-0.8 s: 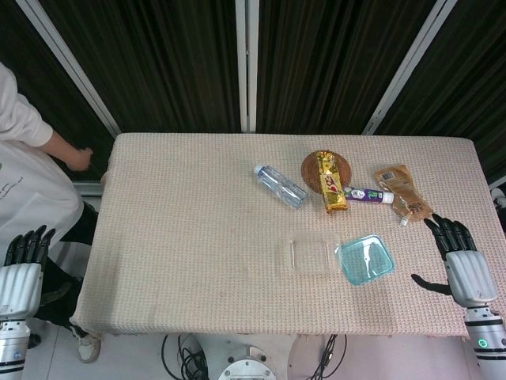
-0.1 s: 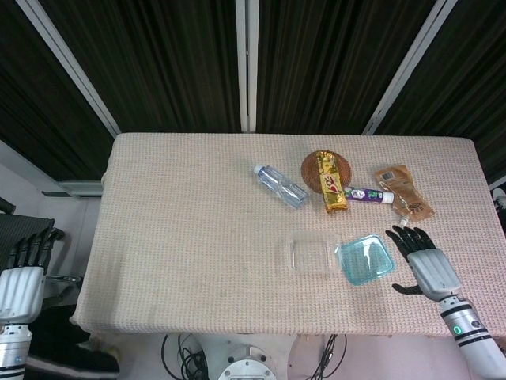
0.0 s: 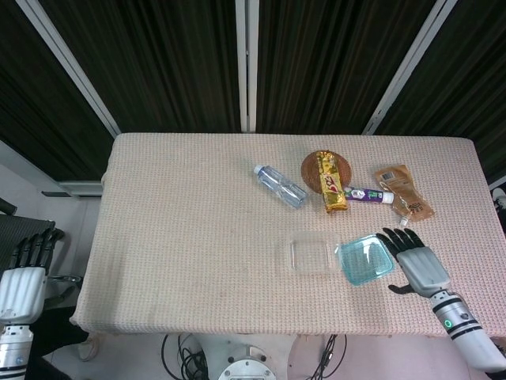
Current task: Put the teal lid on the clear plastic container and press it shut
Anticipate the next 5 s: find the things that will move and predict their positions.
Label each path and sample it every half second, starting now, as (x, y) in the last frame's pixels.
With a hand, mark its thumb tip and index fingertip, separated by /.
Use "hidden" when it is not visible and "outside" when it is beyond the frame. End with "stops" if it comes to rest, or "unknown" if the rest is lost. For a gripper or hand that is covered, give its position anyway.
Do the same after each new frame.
teal lid: (366, 260) (366, 260) (365, 260) (370, 254) (358, 253) (336, 252) (317, 251) (312, 252) stops
right robot hand: (389, 287)/(376, 234) (378, 281)/(357, 235) (372, 280)/(349, 236) (374, 276)/(358, 230) (355, 277)/(349, 228) (331, 277)/(329, 226) (315, 275)/(310, 225) stops

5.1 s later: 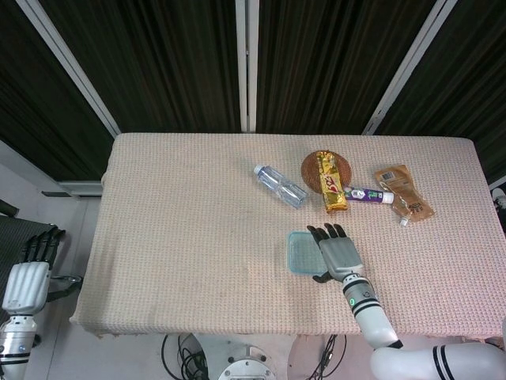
teal lid: (311, 253) (312, 254) (311, 254) (313, 256) (319, 264) (310, 256) stops
clear plastic container: (312, 253) (312, 254) (311, 254) (313, 256) (319, 264) (310, 256) stops
right robot hand: (313, 277)/(307, 226) (313, 278)/(307, 228) (316, 284)/(306, 232) (327, 298)/(315, 244) (334, 303)/(322, 252) (329, 302)/(315, 250) (311, 297)/(292, 262) (308, 303)/(290, 271) (307, 304)/(290, 273) (304, 284)/(289, 253) (298, 279)/(285, 248)

